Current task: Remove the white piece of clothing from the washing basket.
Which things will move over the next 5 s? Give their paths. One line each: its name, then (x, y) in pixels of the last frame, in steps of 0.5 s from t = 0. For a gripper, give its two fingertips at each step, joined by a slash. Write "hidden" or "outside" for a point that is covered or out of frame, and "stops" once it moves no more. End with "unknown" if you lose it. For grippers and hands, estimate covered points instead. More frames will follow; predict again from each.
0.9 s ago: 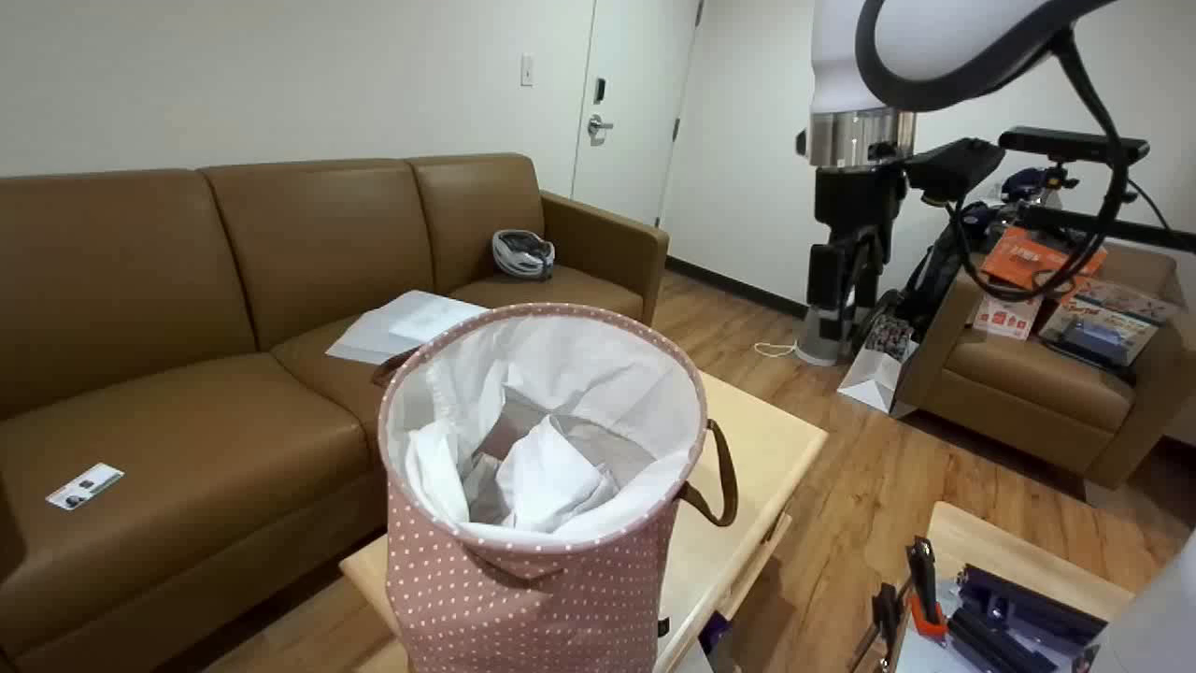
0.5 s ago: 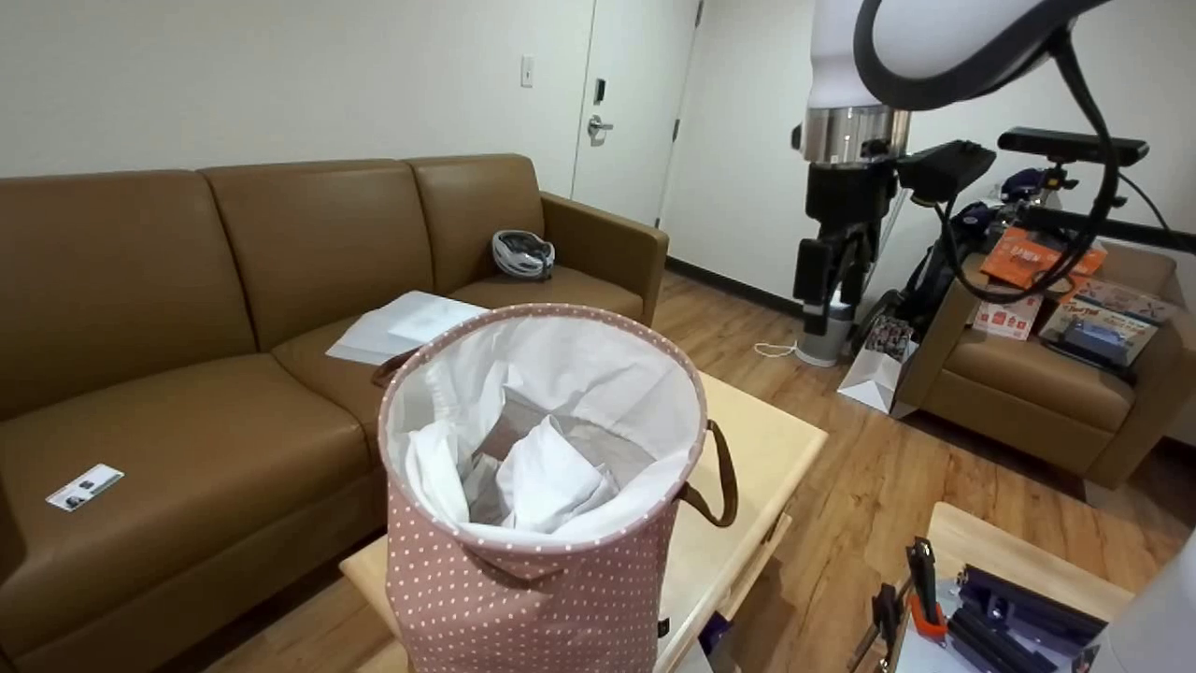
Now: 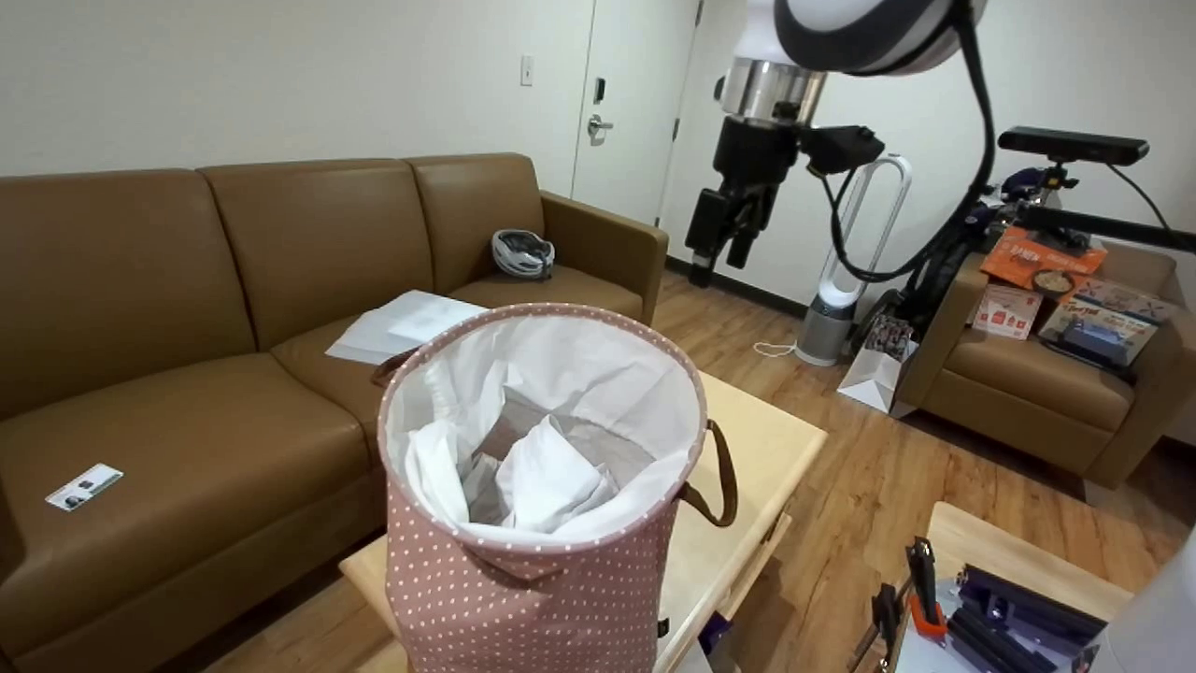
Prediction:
white piece of clothing: (555, 490) (555, 490) (555, 490) (555, 490) (555, 494) (554, 493) (549, 469) (550, 417) (557, 327) (577, 218) (576, 268)
gripper: (736, 267)/(701, 286) (614, 291)/(578, 312) (576, 369)/(529, 393) (582, 428)/(525, 450) (557, 482)/(502, 500) (548, 493)/(523, 500) (523, 439)/(520, 439) (530, 335)/(527, 335) (565, 178)/(562, 177) (641, 51)/(639, 49) (719, 25)/(717, 24)

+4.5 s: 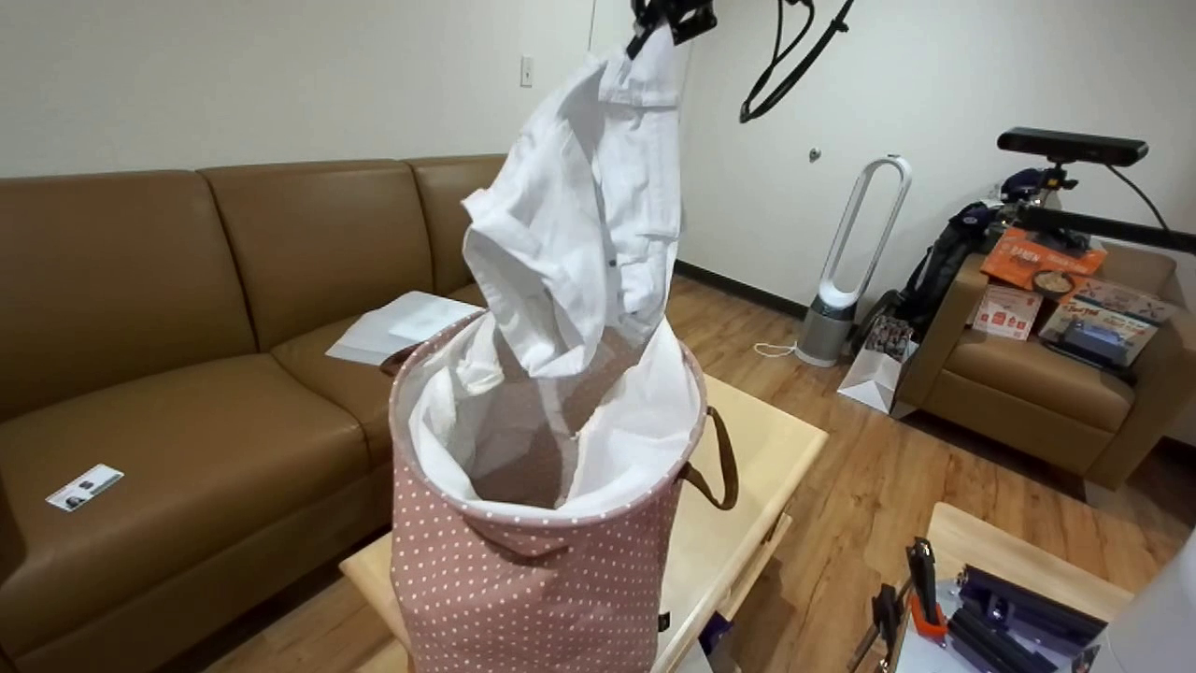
white piece of clothing: (577, 215) (576, 265) (575, 315) (574, 348) hidden (640, 482) (641, 491) stops
gripper: (635, 56)/(633, 55) (715, 23)/(713, 21) (691, 128)/(689, 127) (607, 272)/(605, 271) (641, 333)/(639, 332) (649, 371)/(647, 371) (661, 370)/(649, 370) (662, 338)/(635, 340) (658, 285)/(628, 284) (640, 224)/(613, 217) (608, 189)/(585, 176)

